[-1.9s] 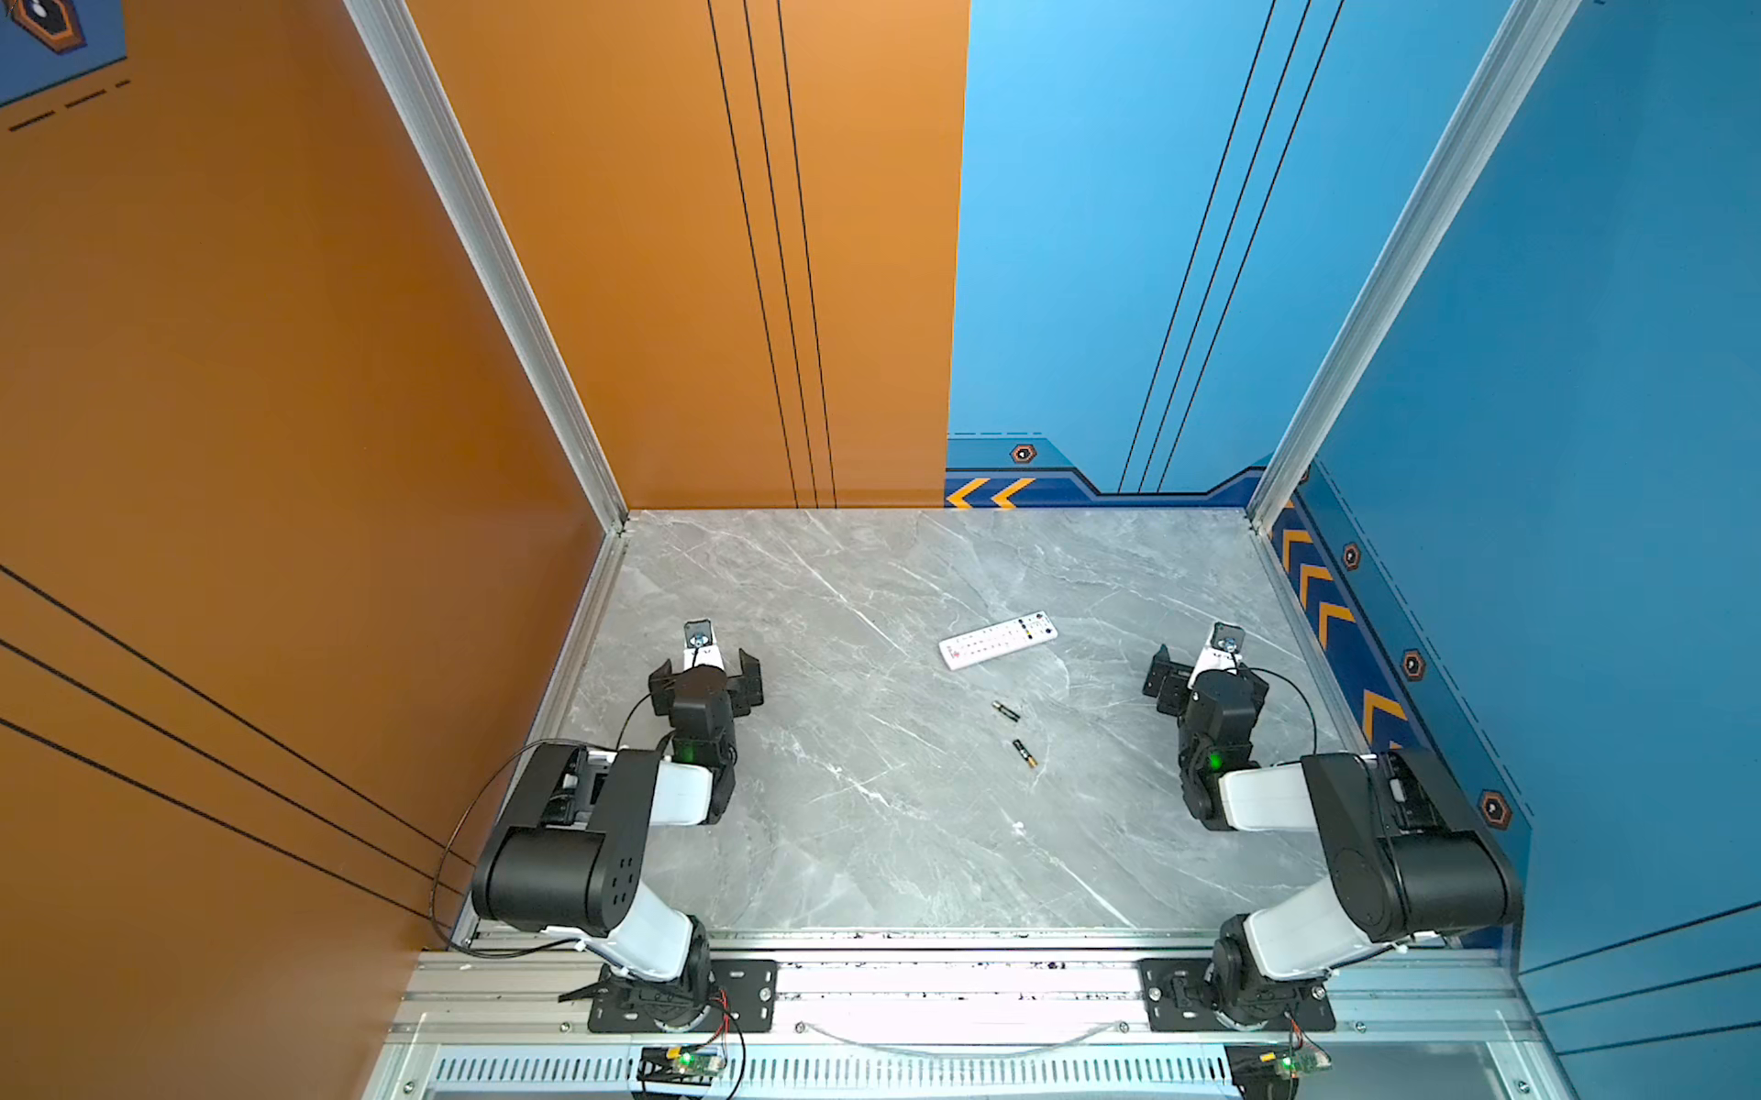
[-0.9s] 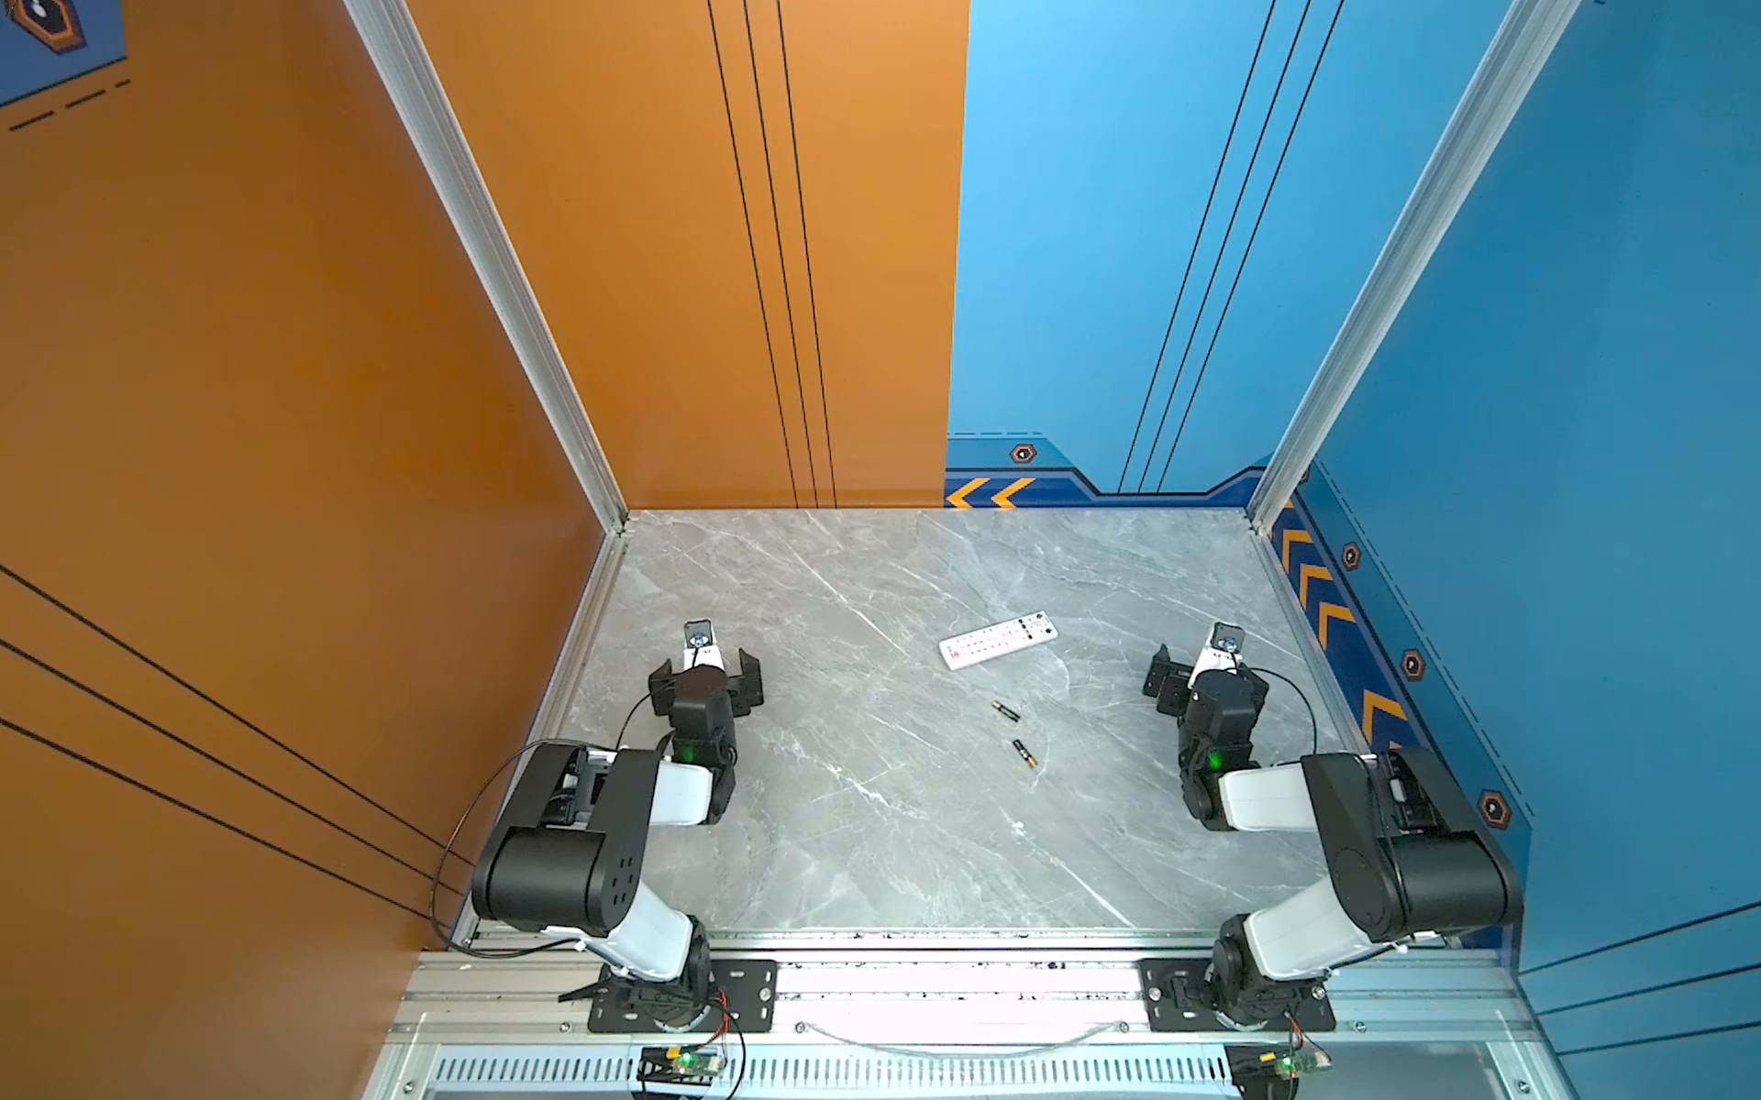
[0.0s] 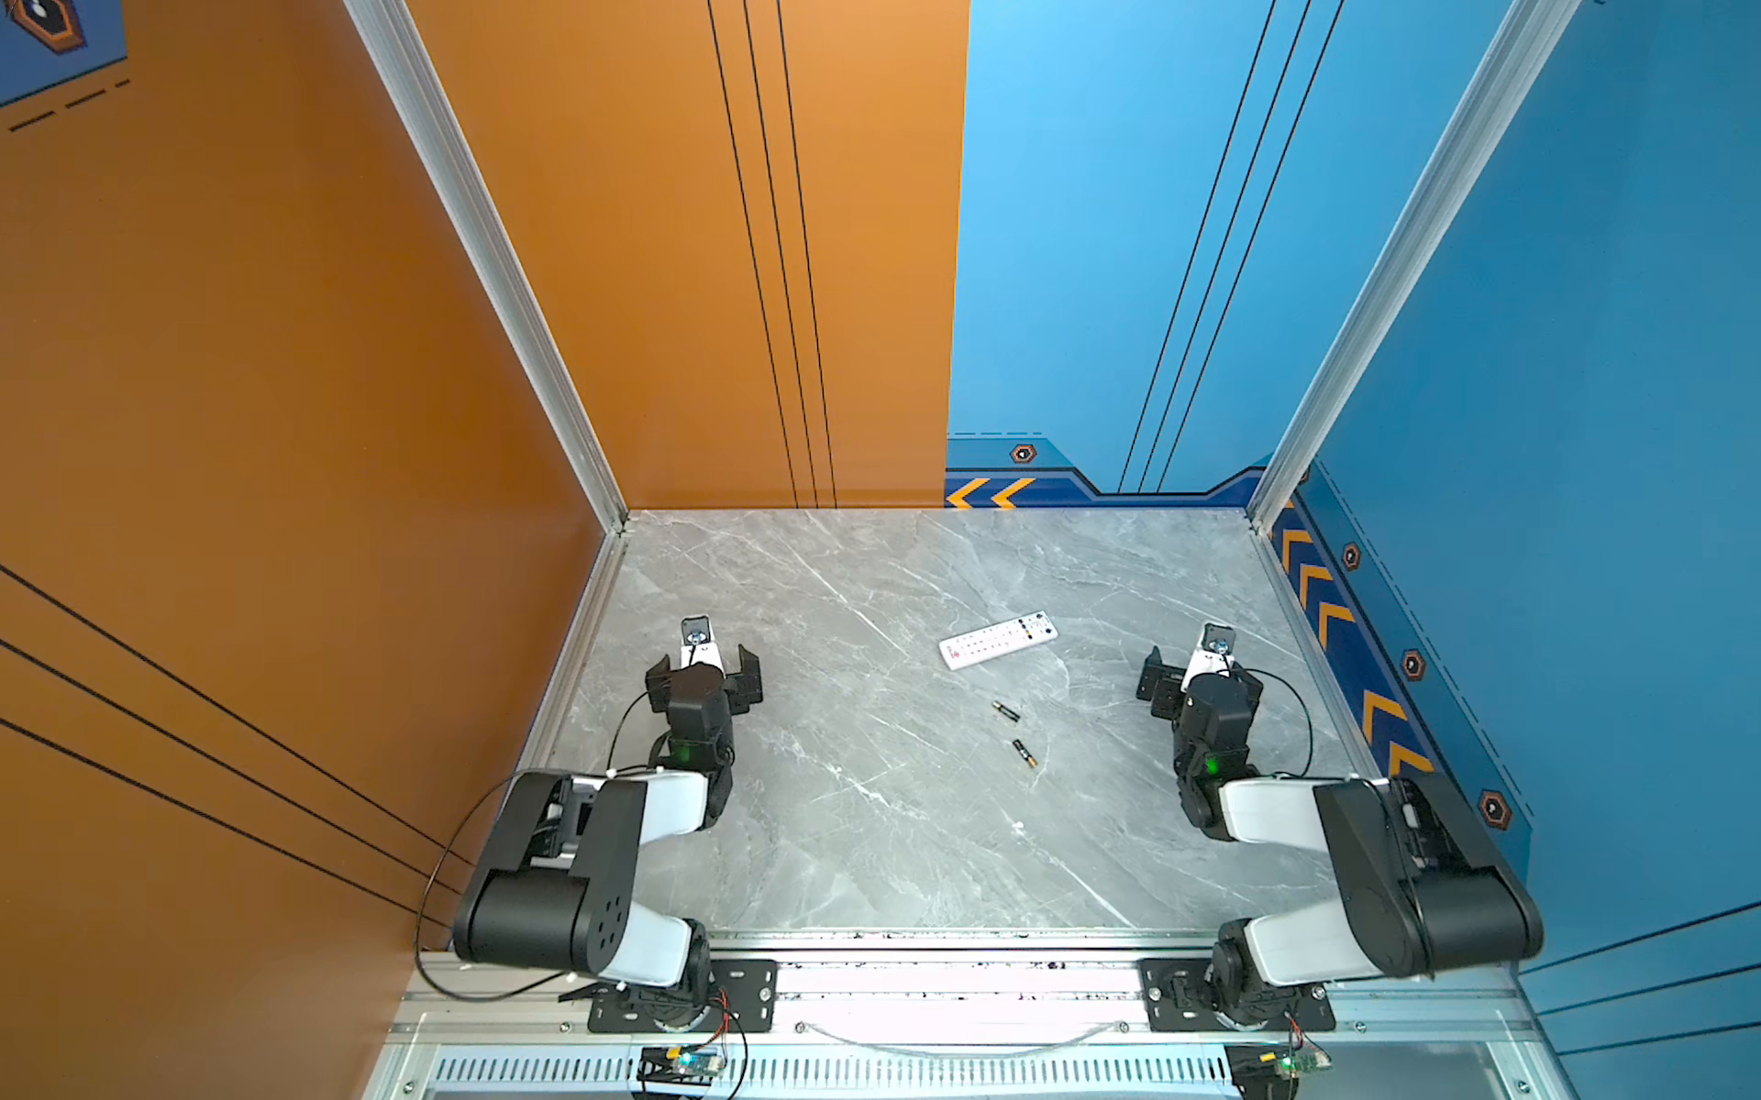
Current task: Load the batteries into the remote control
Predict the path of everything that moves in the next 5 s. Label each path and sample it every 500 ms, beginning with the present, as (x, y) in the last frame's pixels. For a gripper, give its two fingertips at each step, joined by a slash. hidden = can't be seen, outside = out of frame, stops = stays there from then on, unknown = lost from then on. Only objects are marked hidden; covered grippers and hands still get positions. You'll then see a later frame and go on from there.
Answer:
white remote control: (996, 641) (996, 641) (996, 641) (996, 641) (996, 641) (996, 641) (993, 632) (963, 639) (931, 716) (918, 772) (916, 781)
robot's left gripper: (671, 659)/(740, 650) (695, 639)/(766, 636) (826, 598)/(889, 616) (932, 622)/(977, 657) (947, 624)/(986, 662) (954, 629)/(990, 667) (963, 637)/(982, 658) (937, 646)/(961, 664) (894, 738)/(923, 758) (890, 782)/(921, 800) (881, 787)/(930, 811)
robot's right gripper: (1161, 652)/(1233, 667) (1168, 617)/(1243, 635) (1121, 627)/(1192, 637) (1091, 644)/(1158, 647) (1081, 648)/(1147, 651) (1088, 647)/(1153, 650) (1089, 646)/(1154, 650) (1090, 641)/(1155, 645) (1070, 656)/(1133, 658) (1041, 667)/(1103, 664) (1041, 677)/(1104, 674)

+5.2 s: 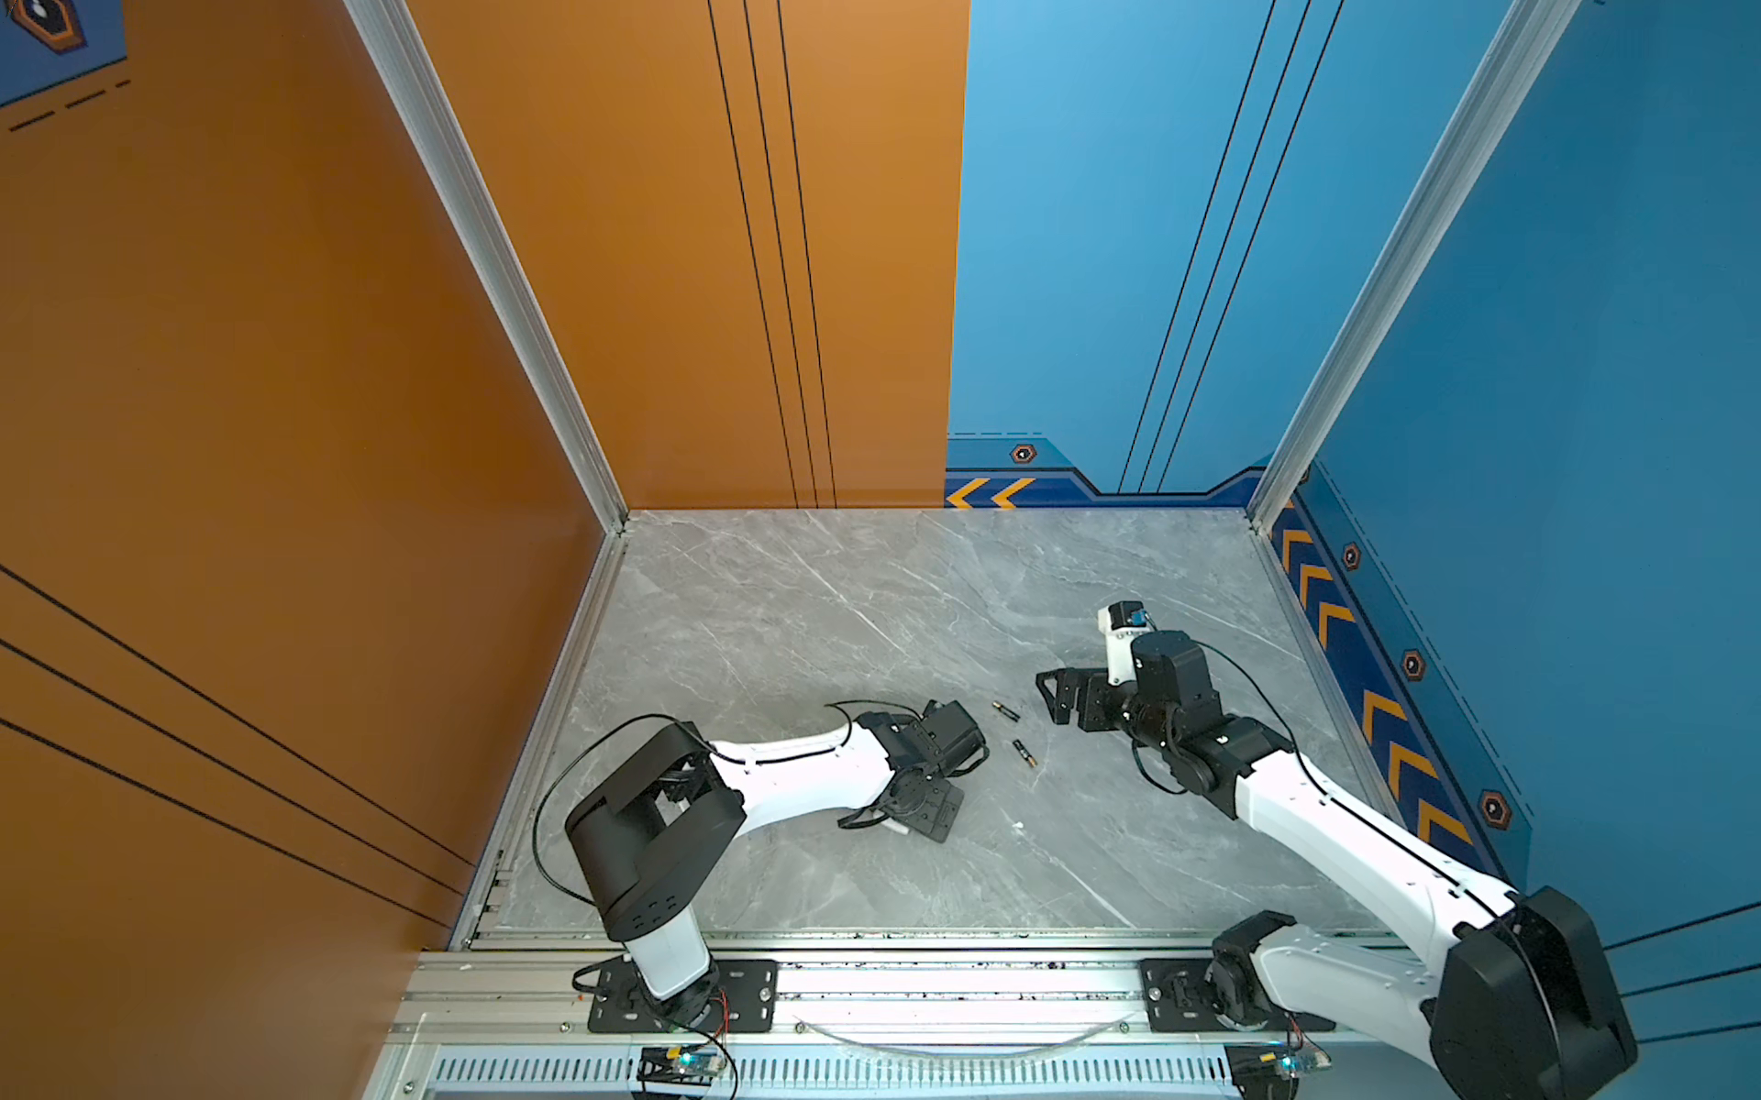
white remote control: (916, 781) (916, 781) (916, 781) (916, 781) (916, 781) (914, 779) (909, 758) (885, 742) (877, 731) stops
robot's left gripper: (873, 783)/(936, 814) (895, 727)/(958, 754) (907, 719)/(963, 743) (914, 717)/(961, 738) (922, 720)/(958, 737) (925, 721)/(954, 735) (925, 690)/(957, 703) (898, 671)/(931, 685) stops
robot's right gripper: (1042, 679)/(1105, 677) (1050, 701)/(1111, 698) (1053, 724)/(1115, 721) (1054, 719)/(1114, 715) (1060, 714)/(1120, 712) (1063, 712)/(1123, 710) (1065, 716)/(1126, 714) (1043, 720)/(1094, 706) (991, 758)/(1017, 712) (954, 810)/(964, 745) (946, 819)/(948, 744)

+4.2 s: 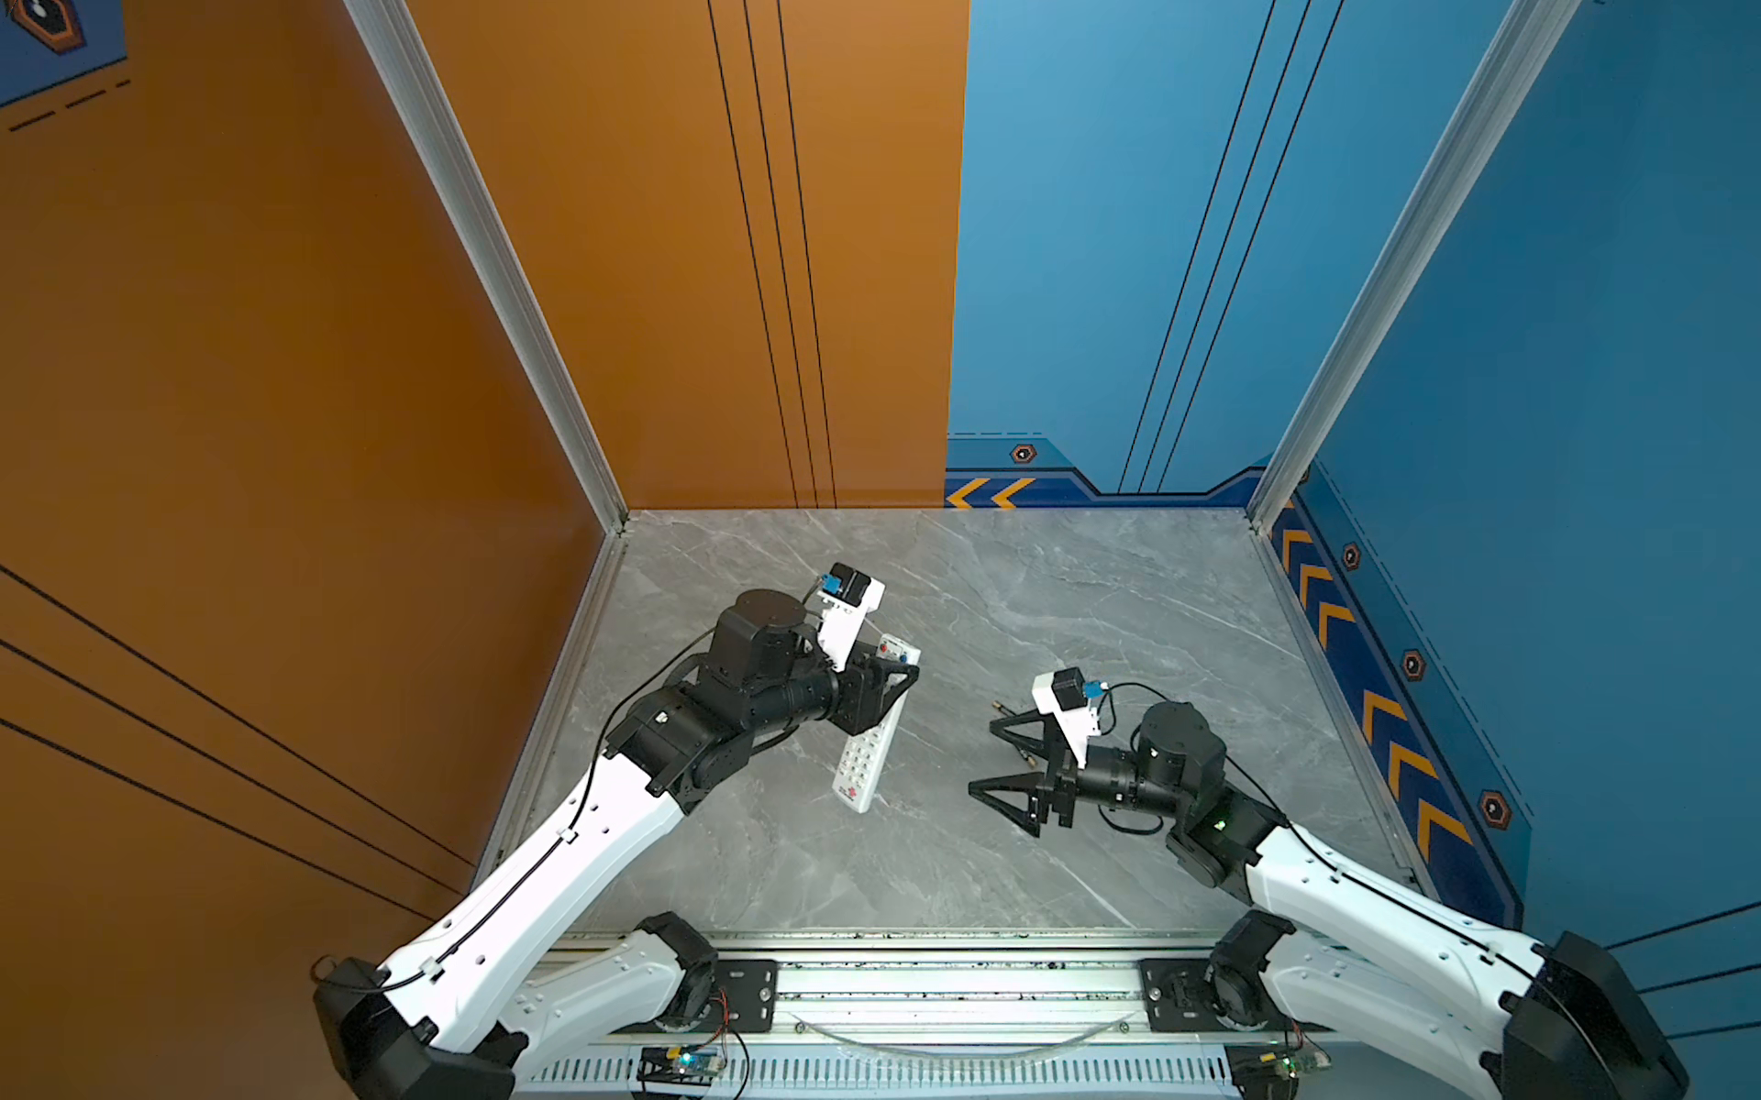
white remote control: (875, 723) (884, 727) (893, 731) (903, 734) (910, 736) (915, 733) (919, 727) (919, 726) (924, 722) (933, 711) (947, 698)
robot's left gripper: (883, 656)/(914, 673) (890, 665)/(917, 686) (904, 658)/(925, 685) (916, 660)/(932, 689) (925, 666)/(939, 698) (928, 661)/(940, 694) (934, 659)/(945, 691) (934, 658)/(946, 691) (935, 655)/(947, 689) (910, 639)/(946, 694) (876, 635)/(931, 678)
robot's right gripper: (972, 783)/(991, 728) (949, 821)/(954, 750) (943, 817)/(944, 744) (925, 815)/(923, 740) (911, 822)/(903, 745) (897, 821)/(891, 752) (894, 809)/(887, 752) (893, 797)/(888, 761) (897, 793)/(893, 759) (905, 777)/(912, 747) (928, 752)/(945, 727)

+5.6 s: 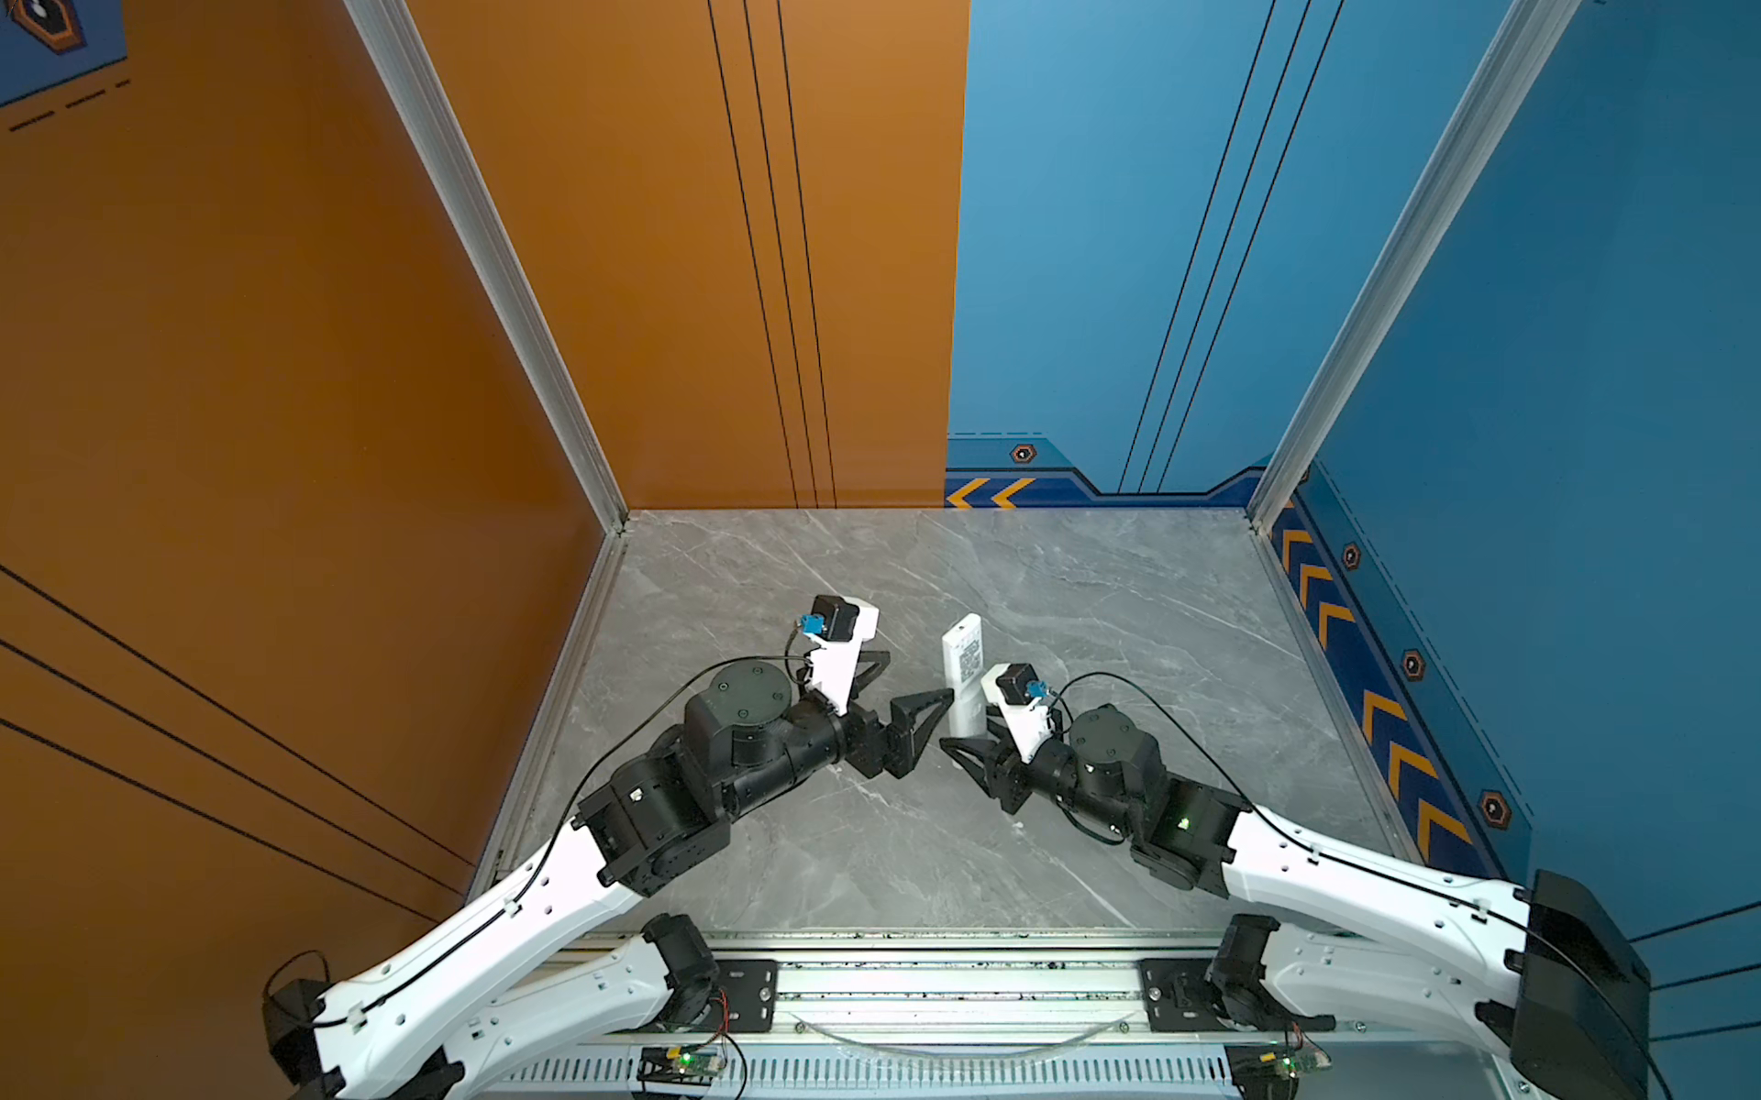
white remote control: (966, 685) (969, 687) (969, 687) (974, 687) (977, 687) (975, 686) (973, 686) (962, 696) (952, 707) (938, 713) (924, 728)
robot's left gripper: (891, 659)/(951, 696) (919, 646)/(969, 672) (939, 641)/(983, 662) (953, 645)/(987, 660) (965, 644)/(994, 656) (974, 641)/(995, 650) (977, 642)/(991, 649) (976, 644)/(989, 650) (959, 663)/(973, 669) (945, 665)/(958, 672) (937, 674)/(947, 682)
robot's right gripper: (948, 737)/(971, 713) (953, 734)/(978, 711) (953, 735)/(979, 712) (956, 731)/(983, 708) (957, 731)/(984, 708) (956, 730)/(983, 708) (956, 730)/(983, 708) (956, 734)/(982, 711) (948, 752)/(1003, 695) (969, 798)/(1010, 719) (958, 855)/(975, 769)

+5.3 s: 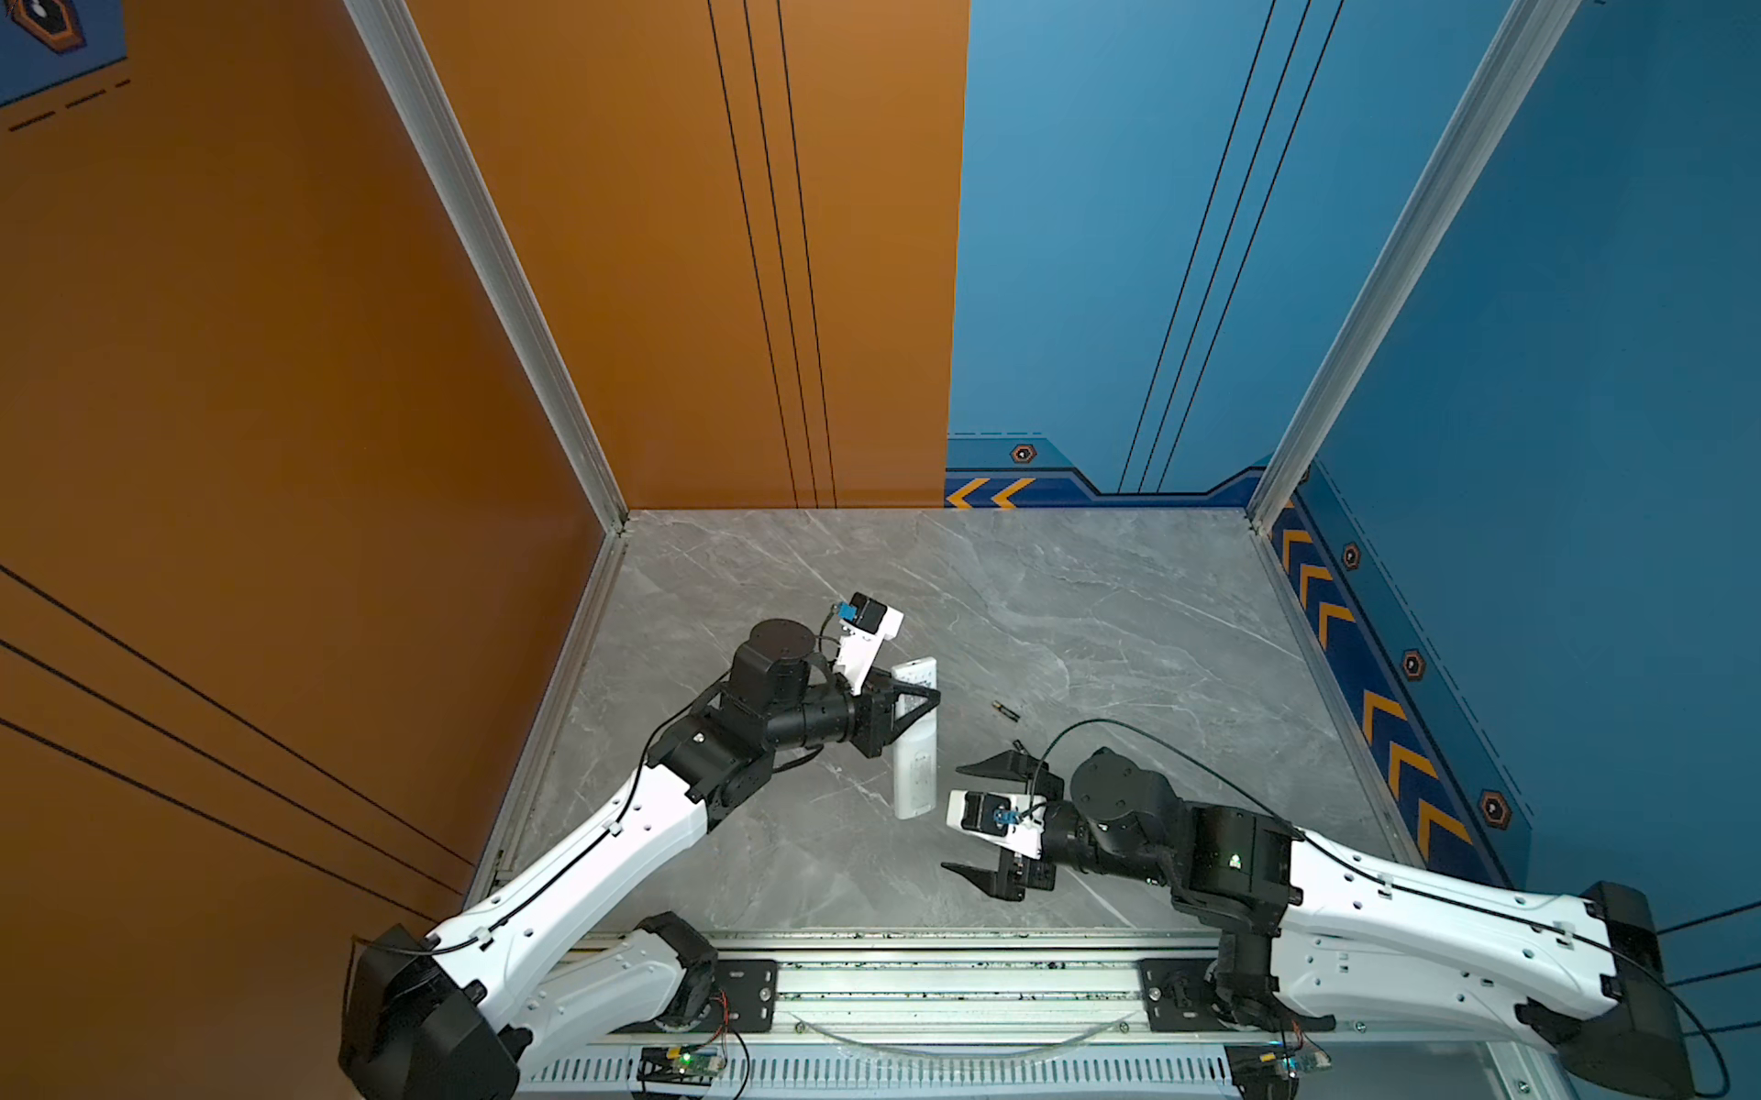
robot's right gripper: (946, 859)/(959, 774) (939, 863)/(942, 780) (940, 861)/(940, 780) (937, 862)/(935, 776) (936, 868)/(932, 779) (934, 867)/(930, 779) (932, 866)/(928, 779) (930, 858)/(927, 772) (929, 859)/(925, 775) (926, 861)/(921, 782) (925, 862)/(919, 789)

